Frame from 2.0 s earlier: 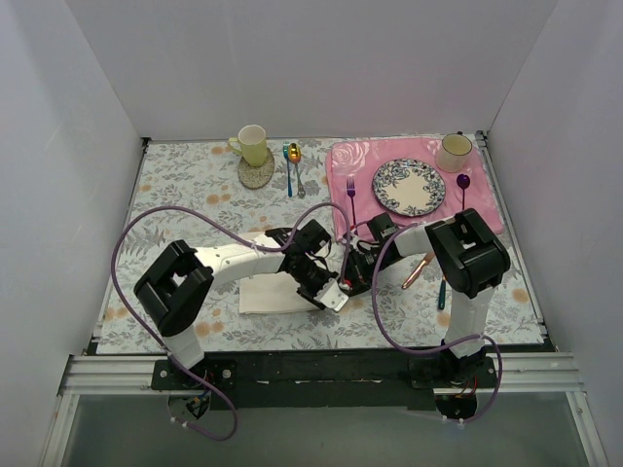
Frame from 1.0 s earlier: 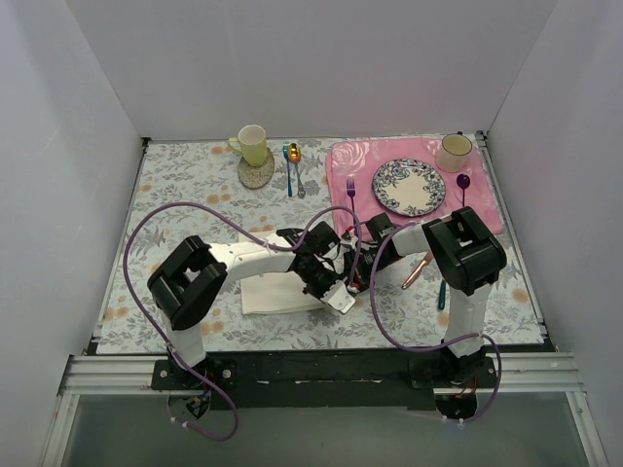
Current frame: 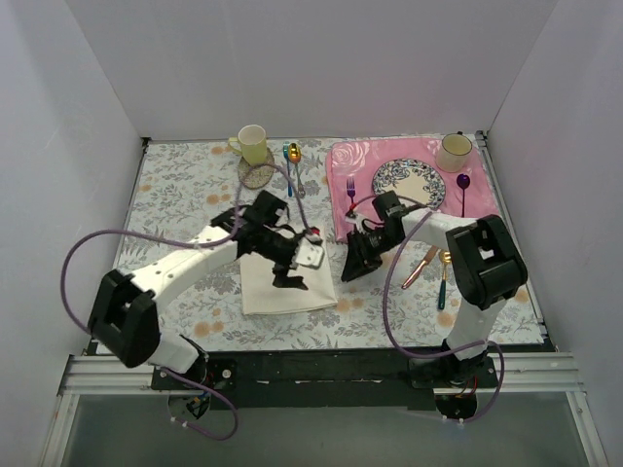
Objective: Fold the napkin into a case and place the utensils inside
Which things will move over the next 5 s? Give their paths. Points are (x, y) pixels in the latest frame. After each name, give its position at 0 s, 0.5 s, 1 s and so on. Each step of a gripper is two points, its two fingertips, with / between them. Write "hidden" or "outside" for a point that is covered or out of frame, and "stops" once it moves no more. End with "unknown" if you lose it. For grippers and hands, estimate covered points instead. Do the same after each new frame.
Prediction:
robot's left gripper: (319, 258)/(308, 289) (268, 191)/(288, 204) (283, 230)/(292, 217) (278, 235)/(283, 216) (259, 241)/(263, 221) (285, 230)/(292, 216) (289, 245)/(299, 225) (285, 243)/(295, 224) (285, 243)/(295, 224) (306, 226)/(316, 210) (316, 233)/(329, 215)
robot's right gripper: (341, 279)/(345, 279) (322, 195)/(334, 178) (286, 231)/(297, 235) (283, 231)/(294, 241) (282, 227)/(291, 236) (289, 239)/(296, 246) (298, 262)/(309, 272) (297, 268)/(307, 274) (306, 286)/(316, 296) (308, 274)/(317, 279) (320, 291)/(321, 291)

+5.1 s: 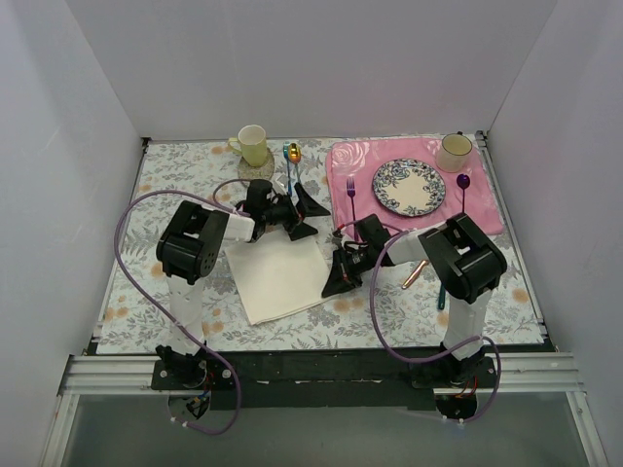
robot's left gripper: (317, 231)/(330, 212) (314, 220)/(327, 203) (325, 241)/(339, 224) (325, 255)/(340, 236) (319, 236)/(332, 218) (310, 209)/(322, 193) (277, 230)/(289, 215) (245, 249)/(254, 229) (236, 246)/(244, 230) (256, 261)/(269, 247) (253, 268)/(268, 258)
robot's right gripper: (322, 294)/(322, 294) (321, 296)/(321, 296) (321, 295)/(321, 295) (319, 294)/(319, 294) (320, 295)/(320, 295) (317, 291)/(317, 291) (287, 244)/(293, 247) (292, 266)/(299, 271) (286, 255)/(295, 261) (299, 283)/(308, 291) (305, 272)/(310, 274)

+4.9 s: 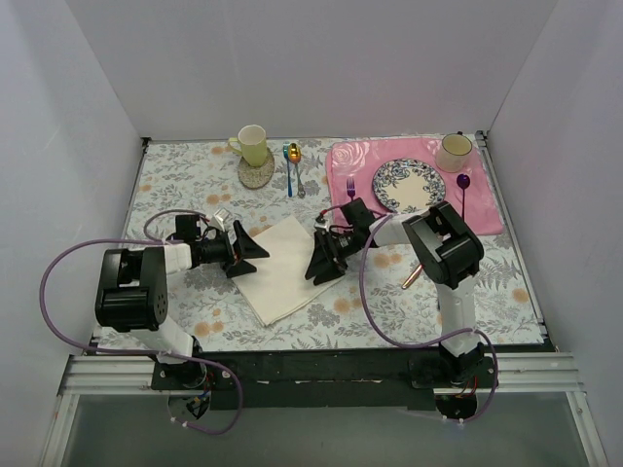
robot's left gripper: (256, 269)/(269, 254) (252, 246)/(261, 268) (272, 321)/(270, 329) (273, 319)/(271, 329) (271, 321)/(270, 324) (278, 321)/(278, 325) (284, 279)/(284, 282) (285, 236)/(285, 239) (285, 227)/(285, 229) (286, 221)/(286, 224) (283, 221)/(284, 223)
robot's right gripper: (305, 277)/(313, 282) (304, 255)/(306, 255) (295, 269)/(297, 269) (294, 269)/(295, 269) (295, 271)/(296, 271) (288, 268)/(290, 267) (309, 232)/(318, 230) (319, 240)/(326, 239) (320, 243)/(322, 242) (313, 252)/(315, 252) (313, 256)/(315, 255)

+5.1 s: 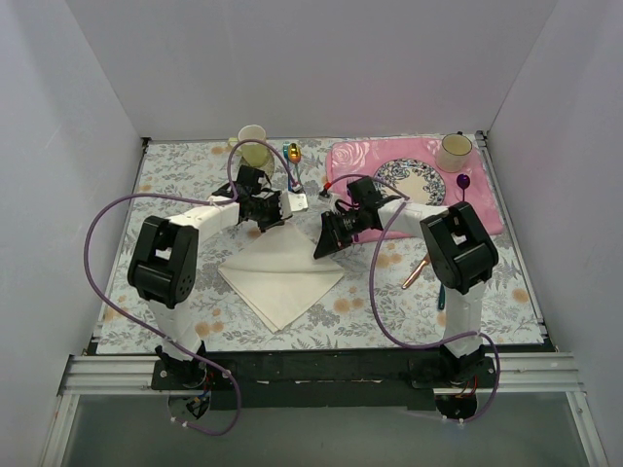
robot's left gripper: (283, 221)/(284, 223) (273, 212)/(279, 224) (274, 260)/(282, 260) (279, 267)/(285, 260) (265, 271)/(270, 261) (258, 271)/(261, 262) (258, 274)/(261, 265) stops
robot's right gripper: (314, 256)/(315, 256) (317, 262)/(318, 262) (317, 262)/(318, 262) (318, 262)/(318, 262) (318, 262)/(319, 262) (318, 262)/(319, 262) (318, 262)/(319, 262) (286, 262)/(294, 257) (256, 274)/(266, 276) (267, 275)/(276, 281) (285, 274)/(293, 281)

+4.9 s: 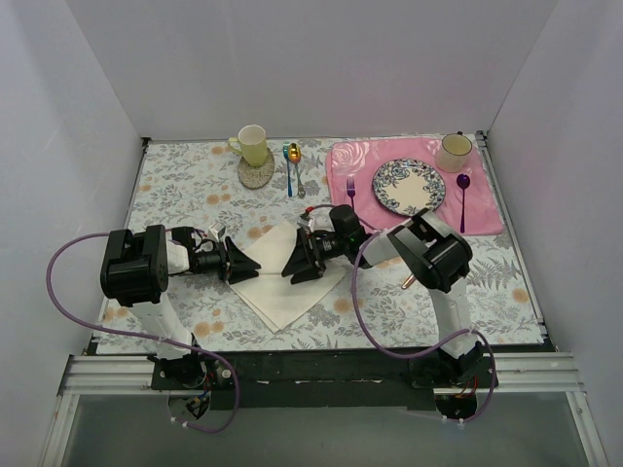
robot's left gripper: (257, 274)/(260, 267) (257, 274)/(260, 267) (257, 274)/(260, 267) (257, 275)/(260, 269) (257, 276)/(260, 269) (301, 269)/(307, 265) (309, 272)/(317, 266) (295, 274)/(300, 267) (276, 271)/(281, 263) (259, 242)/(268, 243) (250, 258)/(258, 260)
robot's right gripper: (282, 274)/(291, 281) (298, 272)/(306, 282) (302, 271)/(309, 280) (309, 268)/(310, 268) (325, 278)/(325, 278) (325, 278)/(325, 278) (325, 278)/(325, 278) (325, 279)/(325, 279) (324, 278)/(324, 278) (301, 251)/(301, 251) (313, 271)/(313, 271)

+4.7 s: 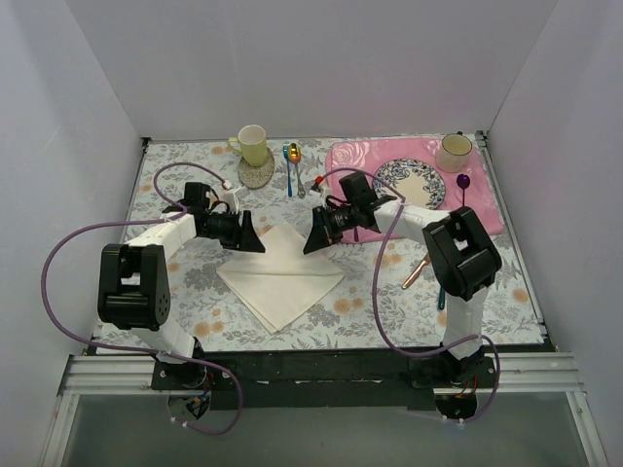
white cloth napkin: (280, 276) (281, 280) (282, 284) (282, 286) stops
robot's left gripper: (256, 248)/(265, 249) (249, 259)/(257, 261) (246, 261)/(255, 264) (250, 255)/(259, 263) (273, 262)/(278, 270) (231, 255)/(242, 261) (215, 259)/(227, 261) (242, 241)/(252, 246) (287, 234)/(292, 240) (293, 241)/(295, 243) (295, 244)/(295, 245)
robot's right gripper: (303, 252)/(303, 252) (314, 276)/(314, 276) (310, 288)/(310, 288) (315, 274)/(323, 271) (328, 284)/(335, 282) (332, 295)/(337, 294) (332, 301)/(335, 300) (331, 302)/(336, 301) (329, 277)/(338, 273) (316, 256)/(327, 256) (305, 248)/(315, 249)

